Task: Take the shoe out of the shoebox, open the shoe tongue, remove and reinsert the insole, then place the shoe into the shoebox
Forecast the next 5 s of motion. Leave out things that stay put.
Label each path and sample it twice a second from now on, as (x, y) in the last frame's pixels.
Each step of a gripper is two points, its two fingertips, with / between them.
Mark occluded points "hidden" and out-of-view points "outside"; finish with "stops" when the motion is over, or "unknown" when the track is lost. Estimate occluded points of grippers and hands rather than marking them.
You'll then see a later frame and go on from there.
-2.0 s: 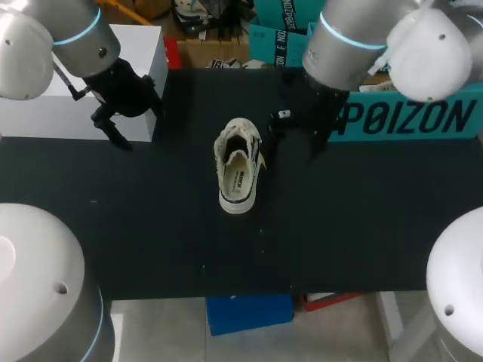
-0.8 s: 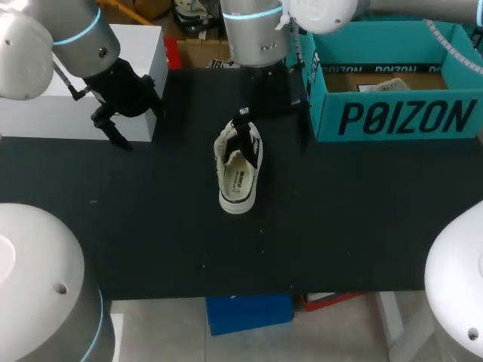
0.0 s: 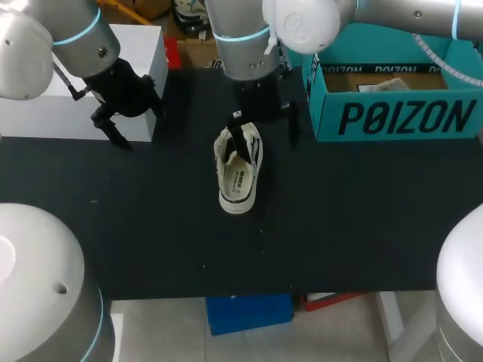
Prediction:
black and cream canvas sneaker: (239, 165) (239, 165) (239, 165) (239, 165) (239, 165) (239, 165) (239, 165) (241, 166) (245, 167) (245, 167) (248, 151)
robot's right gripper: (252, 162)/(290, 149) (247, 157)/(284, 147) (253, 159)/(290, 148) (250, 158)/(286, 148) (253, 156)/(288, 147) (256, 162)/(290, 154) (252, 161)/(287, 154) (252, 164)/(274, 160) (264, 162)/(264, 162) (264, 162)/(264, 162) (262, 145)/(263, 145)

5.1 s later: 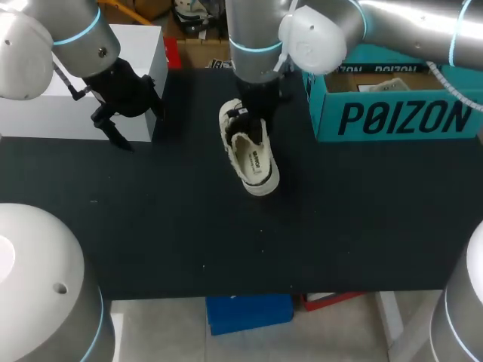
black and cream canvas sneaker: (248, 146) (253, 102) (293, 73) (332, 45) (361, 26) (374, 21) (387, 18) (395, 23) (387, 36) (383, 48) (380, 59)
robot's right gripper: (262, 138)/(262, 138) (266, 88)/(266, 88) (307, 28)/(307, 28) (333, 15)/(333, 15) (370, 4)/(370, 3) outside outside (396, 3)/(396, 3) (387, 20)/(387, 20) (385, 31)/(385, 31) (381, 50)/(381, 50)

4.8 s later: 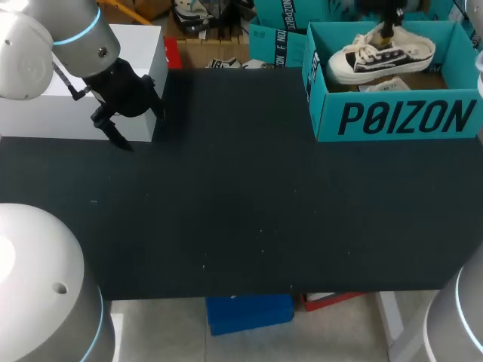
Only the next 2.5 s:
black and cream canvas sneaker: (381, 56) (378, 63) (376, 69) (374, 75) stops
robot's right gripper: (382, 43)/(382, 42) (379, 58)/(379, 58) (373, 65)/(373, 65) (374, 68)/(371, 62) (384, 66)/(374, 48) (392, 47)/(384, 30)

